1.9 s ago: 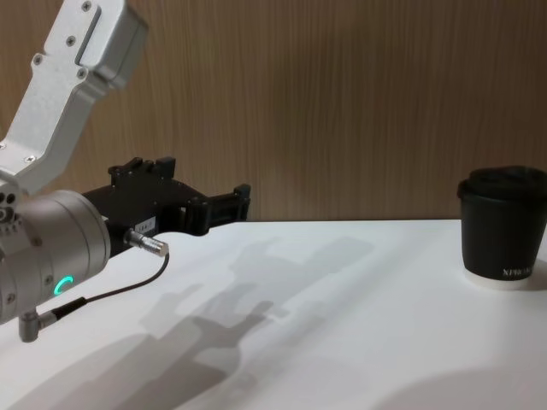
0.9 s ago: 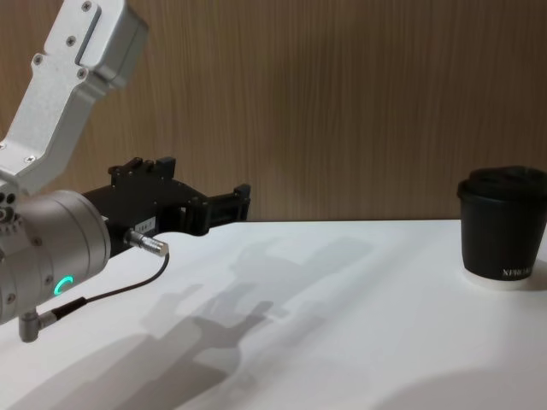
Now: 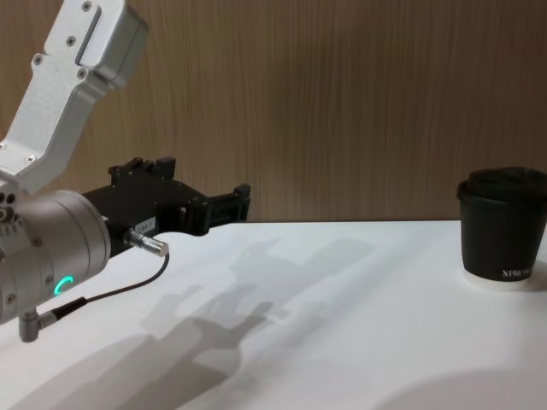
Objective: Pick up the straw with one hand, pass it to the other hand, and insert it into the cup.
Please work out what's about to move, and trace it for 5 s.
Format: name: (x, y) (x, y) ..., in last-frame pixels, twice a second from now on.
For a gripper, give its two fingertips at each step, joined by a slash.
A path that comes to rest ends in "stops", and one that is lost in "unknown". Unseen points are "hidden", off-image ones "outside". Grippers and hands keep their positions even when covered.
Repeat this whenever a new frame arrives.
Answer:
white straw: hidden (544, 257) (544, 247) (543, 195) (530, 115) (506, 84) (492, 44) (501, 19) (507, 17) (502, 17) (502, 17)
left gripper: (169, 166)/(244, 195) (169, 166)/(244, 195) (169, 166)/(244, 195) (169, 166)/(244, 195) (169, 166)/(244, 195) (169, 166)/(244, 195) (169, 166)/(244, 195) (169, 166)/(244, 195) (169, 165)/(244, 194) (175, 148)/(251, 173) (195, 97)/(271, 113)
right gripper: outside outside outside outside outside outside outside outside (535, 35)/(543, 26) (523, 31)/(534, 19) (518, 28)/(529, 17)

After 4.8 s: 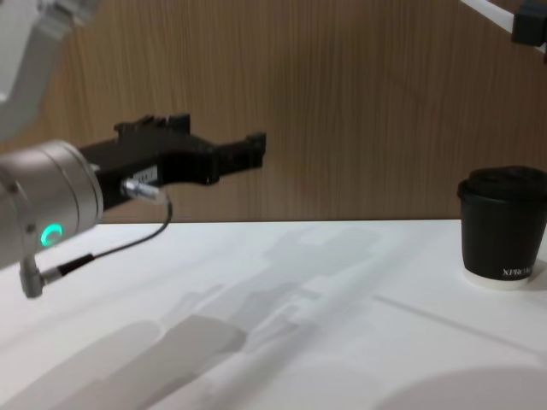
left gripper: (184, 124)/(260, 143) (211, 57)/(287, 67) (236, 4)/(312, 6) (252, 2)/(323, 8) (268, 1)/(335, 11) (282, 0)/(346, 8) outside outside outside outside outside

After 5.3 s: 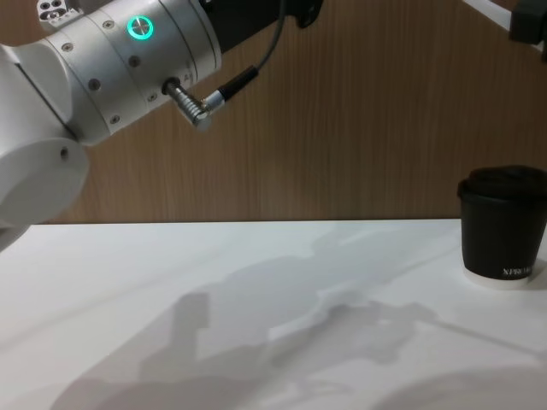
white straw: (502, 17) (501, 16) (498, 16) (489, 25) (487, 34) (483, 44) (458, 44) (463, 48) (477, 53) (486, 59) (484, 71)
right gripper: (516, 26)/(527, 15) (506, 31)/(529, 10) (495, 37)/(532, 5) (481, 50)/(540, 0) (479, 55)/(544, 0) stops

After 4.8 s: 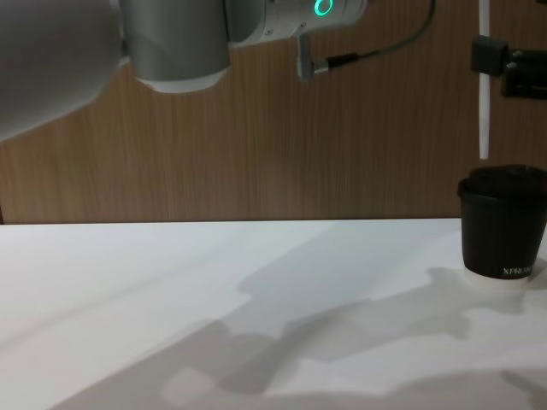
white straw: (484, 67) (485, 77) (488, 85) (492, 103) (490, 125) (483, 148) (476, 161) stops
left gripper: outside (481, 0)/(491, 0) (486, 2)/(496, 2) (497, 11)/(509, 11) (496, 37)/(508, 39) (482, 61)/(510, 65) (444, 64)/(535, 73) (428, 60)/(531, 70) (418, 49)/(506, 58) (406, 32)/(485, 39) (388, 12)/(467, 18)

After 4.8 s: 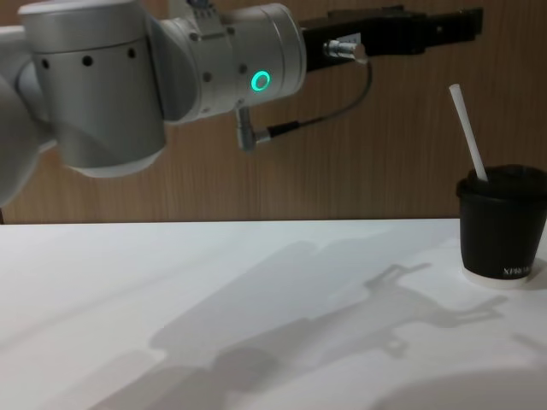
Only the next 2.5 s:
left gripper: (398, 17)/(477, 21) (373, 4)/(453, 14) (357, 7)/(437, 17) (341, 9)/(420, 19) (330, 10)/(410, 20) (324, 10)/(403, 20)

